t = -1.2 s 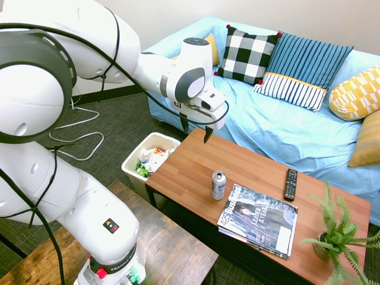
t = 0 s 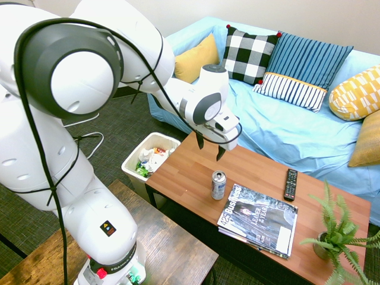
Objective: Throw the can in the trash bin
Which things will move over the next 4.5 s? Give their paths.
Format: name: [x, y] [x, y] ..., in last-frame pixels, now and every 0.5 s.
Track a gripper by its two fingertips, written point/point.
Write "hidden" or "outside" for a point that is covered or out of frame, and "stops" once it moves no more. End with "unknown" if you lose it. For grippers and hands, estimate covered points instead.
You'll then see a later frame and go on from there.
silver drink can: [218, 185] [218, 185] [218, 185] [218, 185] [218, 185] [218, 185] [218, 179] [209, 162] [189, 140] [169, 118]
gripper: [218, 157]/[203, 146] [224, 171]/[210, 159] [224, 180]/[211, 168] [225, 186]/[213, 174] [223, 187]/[211, 174] [224, 188]/[212, 175] [222, 186]/[212, 175] [216, 161]/[209, 155] [196, 129]/[189, 126] [171, 104]/[163, 102]

